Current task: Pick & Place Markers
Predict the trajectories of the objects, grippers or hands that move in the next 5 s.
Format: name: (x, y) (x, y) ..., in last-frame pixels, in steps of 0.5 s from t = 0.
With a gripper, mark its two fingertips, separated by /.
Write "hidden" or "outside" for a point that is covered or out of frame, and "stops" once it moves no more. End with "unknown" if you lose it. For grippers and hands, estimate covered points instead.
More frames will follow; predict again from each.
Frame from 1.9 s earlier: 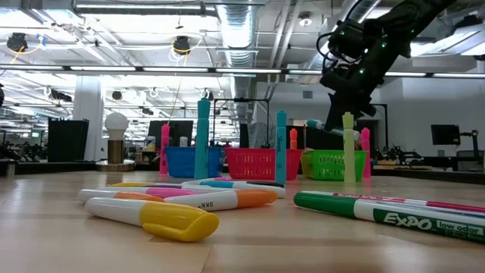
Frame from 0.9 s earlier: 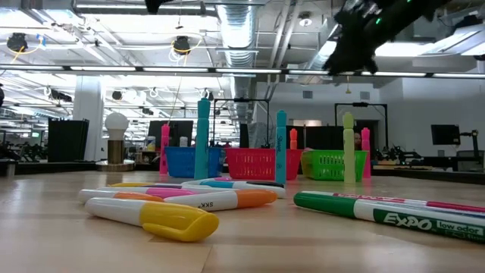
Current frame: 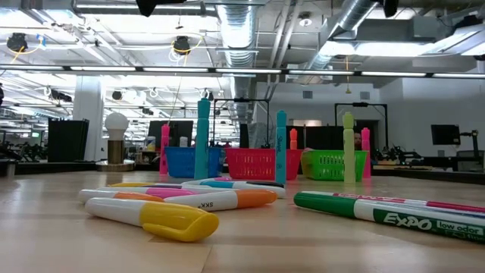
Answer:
robot's left gripper: outside outside (175, 6)/outside (176, 19)/(179, 10) (166, 7)/outside (182, 10)/(187, 1) (191, 31)/(195, 22) (170, 51)/(174, 41) (158, 70)/(160, 60) (156, 72)/(150, 59) (156, 74)/(143, 60)
robot's right gripper: outside outside outside outside outside outside (363, 3)/(367, 9) (344, 6)/(347, 15) (333, 25)/(339, 32) (337, 36)/(342, 42) (337, 35)/(342, 42)

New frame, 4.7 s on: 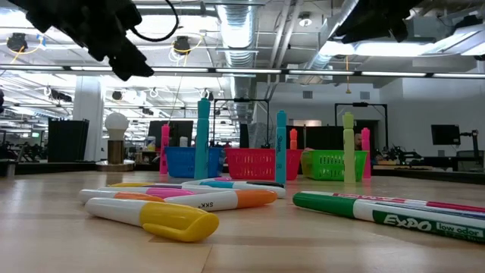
teal highlighter: (202, 140) (202, 140) (202, 140) (202, 140) (202, 140) (203, 140) (204, 140) (211, 108) (219, 70) (234, 91) (241, 111)
robot's left gripper: (153, 75)/(144, 62) (167, 84)/(155, 72) (181, 124)/(173, 118) (198, 134)/(191, 129) (210, 130)/(204, 125) (215, 121)/(210, 116) (214, 120)/(212, 118) (216, 91)/(215, 89) (215, 49)/(216, 46) (240, 77)/(241, 75) (249, 101)/(250, 100)

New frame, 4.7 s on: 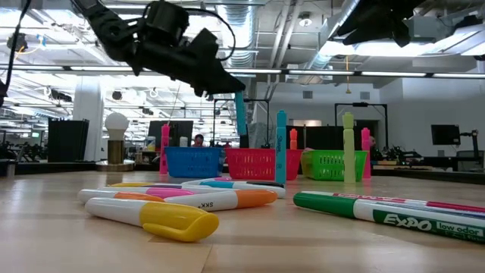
teal highlighter: (240, 105) (241, 115) (241, 125) (242, 133) (242, 135) (239, 146) stops
robot's left gripper: (244, 90)/(245, 89) (248, 116)/(250, 115) (250, 118)/(251, 117) (248, 120)/(250, 119) (249, 119)/(251, 118) (248, 120)/(251, 118) (246, 88)/(249, 86) (223, 102)/(225, 100) (244, 119)/(247, 119) (250, 111)/(253, 111) (222, 111)/(225, 111)
robot's right gripper: (338, 35)/(343, 43) (341, 42)/(345, 48) stops

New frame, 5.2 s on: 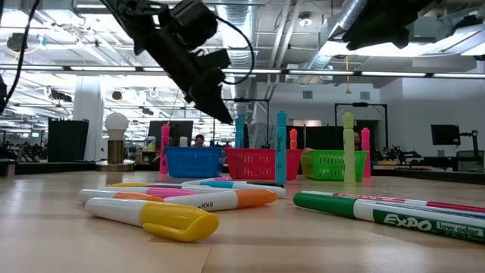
teal highlighter: (281, 148) (281, 148) (281, 148) (281, 148) (281, 148) (281, 148) (281, 148) (281, 148) (283, 144) (268, 104) (251, 113)
robot's left gripper: (228, 123)/(230, 124) (250, 121)/(252, 121) (255, 103)/(255, 101) (263, 105)/(262, 98) (274, 120)/(275, 113) (276, 136)/(279, 131) (285, 122)/(289, 116) (286, 125)/(289, 120) (291, 132)/(292, 130) (280, 93)/(281, 91) (248, 112)/(250, 112)
robot's right gripper: (344, 42)/(347, 49) (344, 40)/(347, 48) (345, 40)/(348, 48) (348, 37)/(350, 46) (348, 33)/(350, 42) stops

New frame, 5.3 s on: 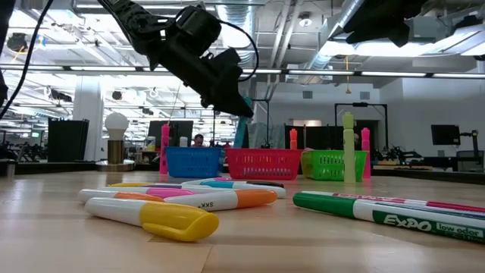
teal highlighter: (242, 127) (247, 144) (251, 155) stops
robot's left gripper: (249, 116)/(252, 116) (251, 116)/(255, 114) (247, 106)/(251, 103) (244, 121)/(242, 124) (249, 140)/(247, 142) (254, 130)/(253, 132) (245, 137)/(245, 137) (247, 136)/(247, 136) (256, 130)/(256, 130) (243, 141)/(243, 141) (252, 150)/(252, 150)

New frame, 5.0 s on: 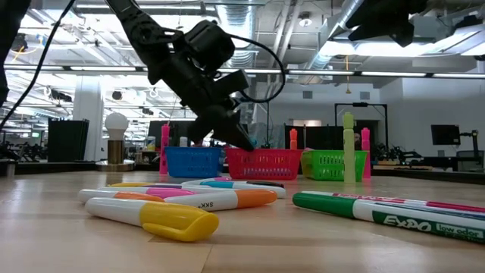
robot's left gripper: (252, 150)/(252, 150) (263, 131)/(263, 131) (250, 73)/(250, 73) (195, 39)/(196, 37) (167, 97)/(174, 94) (162, 102)/(169, 101) (163, 96)/(170, 94) (170, 91)/(173, 85) (143, 116)/(150, 114) (147, 127)/(154, 126) (152, 134)/(159, 134)
robot's right gripper: (348, 28)/(350, 39) (347, 28)/(349, 39) (347, 28)/(349, 39) (344, 31)/(347, 40) (340, 38)/(345, 45) (339, 38)/(344, 45) (339, 37)/(344, 45) (334, 41)/(338, 45) (330, 50)/(335, 50) stops

